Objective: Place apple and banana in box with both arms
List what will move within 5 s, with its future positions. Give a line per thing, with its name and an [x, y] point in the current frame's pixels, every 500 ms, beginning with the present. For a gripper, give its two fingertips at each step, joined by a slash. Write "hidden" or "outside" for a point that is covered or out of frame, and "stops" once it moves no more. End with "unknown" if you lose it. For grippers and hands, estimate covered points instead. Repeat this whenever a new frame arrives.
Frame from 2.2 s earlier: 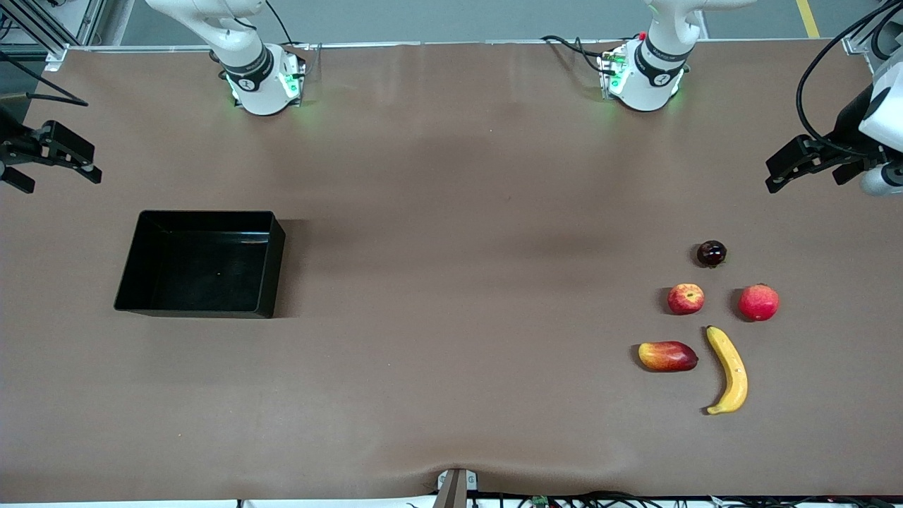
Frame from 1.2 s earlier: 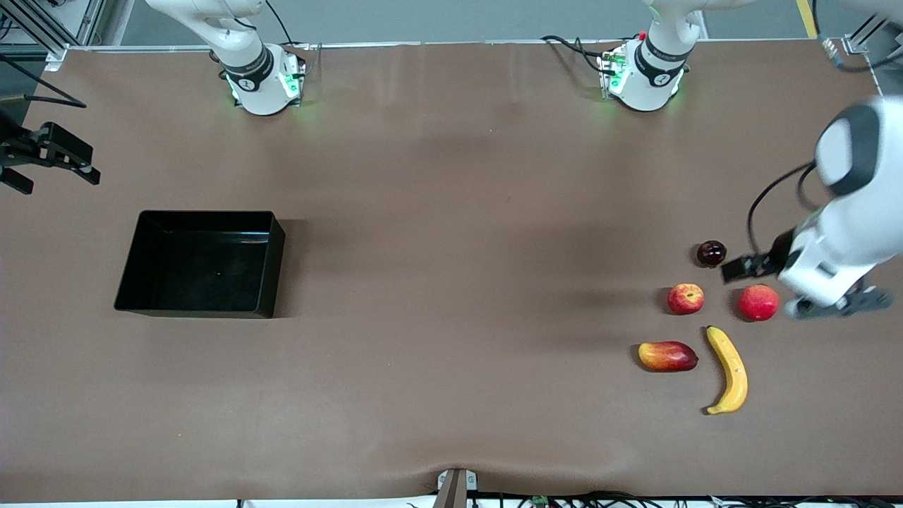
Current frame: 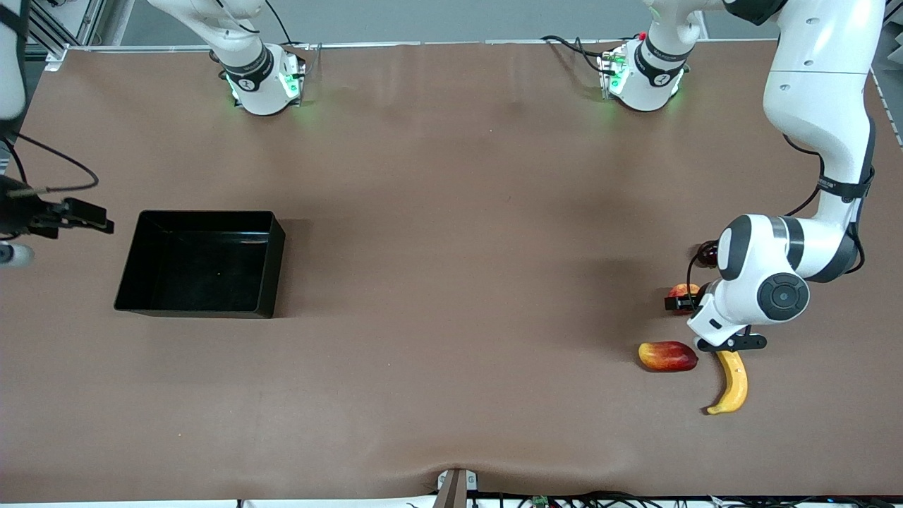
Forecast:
black box: [200, 264] [200, 264] [200, 264] [201, 264] [202, 264] [200, 248] [257, 237] [361, 247] [451, 260] [496, 272] [501, 271]
red-yellow apple: [686, 299] [686, 299] [686, 298] [682, 294] [677, 289] [677, 288] [674, 286] [682, 283] [690, 282] [692, 283] [681, 282]
robot's left gripper: [673, 304]/[713, 301] [670, 302]/[697, 299] [672, 301]/[703, 299] [665, 296]/[697, 294] [662, 292]/[695, 290] [662, 290]/[695, 288] [658, 290]/[691, 286] [664, 287]/[697, 282] [674, 286]/[708, 282] [679, 288]/[714, 283] [664, 285]/[698, 281]
robot's right gripper: [58, 233]/[110, 228] [86, 260]/[131, 258] [94, 265]/[132, 267] [118, 270]/[144, 270] [139, 267]/[141, 267] [130, 259]/[132, 259] [182, 258]/[184, 258] [288, 254]/[290, 253] [390, 264]/[392, 264] [427, 276]/[429, 276] [425, 276]/[444, 275]

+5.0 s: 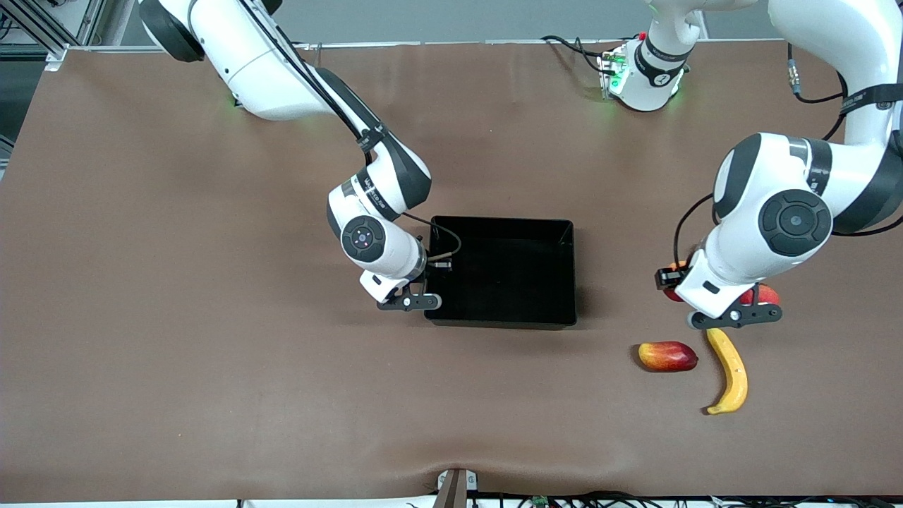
red-yellow apple: [681, 282] hidden hidden hidden hidden hidden [523, 248] stops
robot's left gripper: [665, 285]/[700, 281] [599, 264]/[632, 261] [532, 242]/[562, 242] [523, 242]/[550, 242] [515, 243]/[542, 243] [506, 254]/[541, 253] [567, 302]/[610, 295] [662, 324]/[707, 324] [692, 345]/[736, 344] [700, 362]/[743, 360] [709, 371]/[751, 368]
robot's right gripper: [425, 275]/[443, 274] [387, 272]/[427, 271] [303, 264]/[350, 266] [197, 236]/[248, 246] [85, 228]/[143, 233] [30, 227]/[90, 227] [63, 203]/[120, 202] [54, 202]/[112, 202] [39, 197]/[100, 192] stops

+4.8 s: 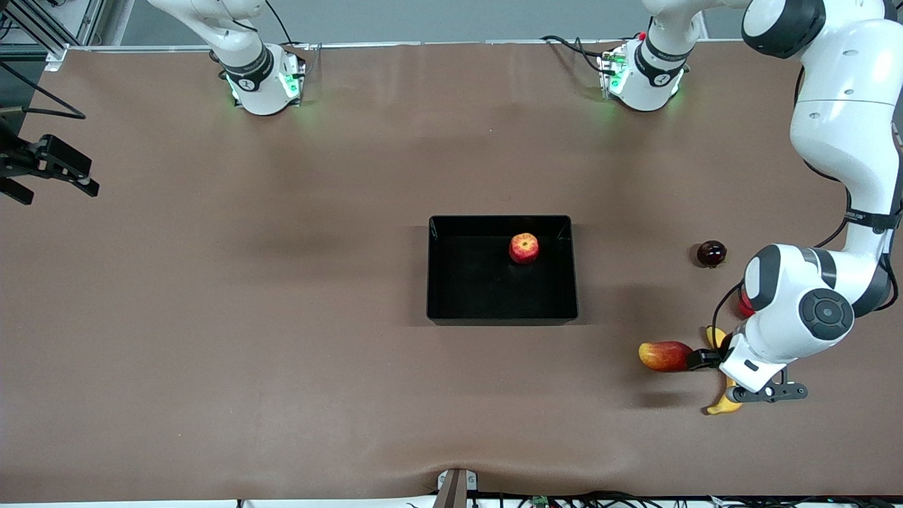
yellow banana: [729, 370] [729, 370] [731, 371] [735, 370] [731, 342] [654, 297] [547, 266] [503, 266] [477, 271] [473, 278] [472, 280]
robot's left gripper: [694, 367]/[736, 364] [717, 377]/[758, 373] [721, 382]/[744, 382] [734, 379]/[750, 379] [743, 353]/[763, 353] [651, 311]/[669, 311] [528, 257]/[545, 257] [486, 265]/[502, 263] [472, 275]/[486, 274] [473, 283]/[486, 281] [474, 300]/[506, 295]

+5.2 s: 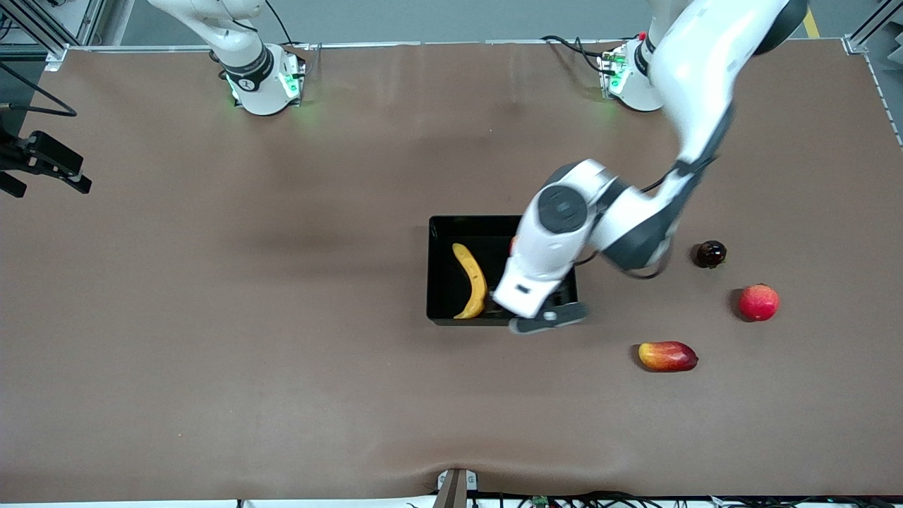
robot's left gripper: [496, 311]/[538, 301] [617, 293]/[668, 279] [700, 268]/[756, 251] [746, 237]/[807, 224] [764, 202]/[824, 195] [747, 160]/[807, 153] [741, 159]/[800, 153] [739, 155]/[799, 150] [739, 155]/[798, 149] [740, 156]/[799, 150] [743, 161]/[803, 155]

